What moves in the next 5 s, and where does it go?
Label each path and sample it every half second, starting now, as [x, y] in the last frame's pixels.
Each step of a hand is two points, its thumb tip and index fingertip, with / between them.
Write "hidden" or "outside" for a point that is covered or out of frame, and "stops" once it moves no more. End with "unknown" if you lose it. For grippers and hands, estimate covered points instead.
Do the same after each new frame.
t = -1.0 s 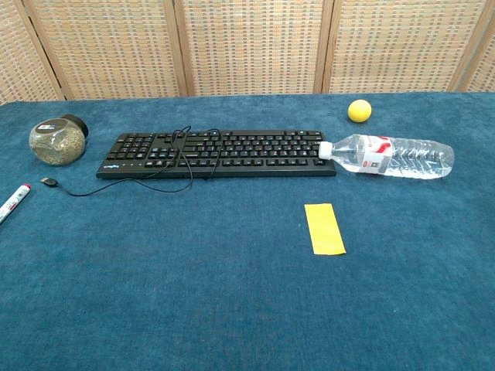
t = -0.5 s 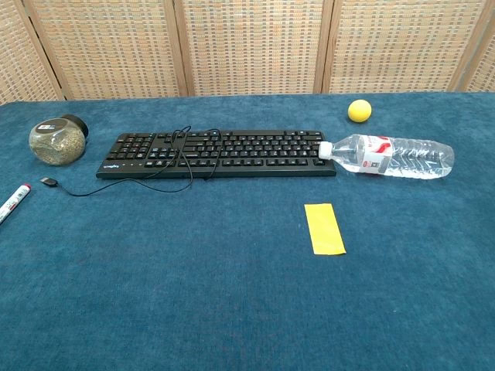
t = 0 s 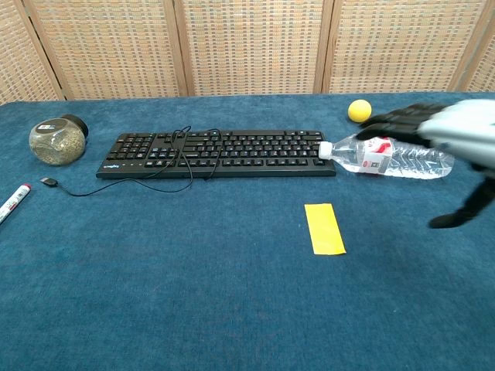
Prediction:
five-fingered robot hand: [431, 224]/[357, 137] [371, 250]/[305, 184] [347, 254]/[288, 196] [337, 256]/[281, 202] [332, 259]/[279, 208] [327, 244]/[281, 197] [338, 248]/[288, 201] [346, 258]/[297, 214] [340, 256]/[296, 215] [332, 247]/[295, 213] [325, 238]/[314, 231]

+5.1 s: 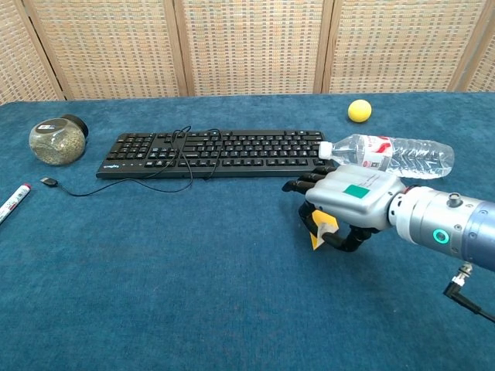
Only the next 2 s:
yellow tape strip: [323, 225] [323, 224] [323, 204] [326, 157] [329, 126]
five-fingered robot hand: [324, 236]/[319, 236] [326, 235]/[322, 233] [324, 199]/[320, 196] [323, 132]/[318, 128] [323, 101]/[318, 97]

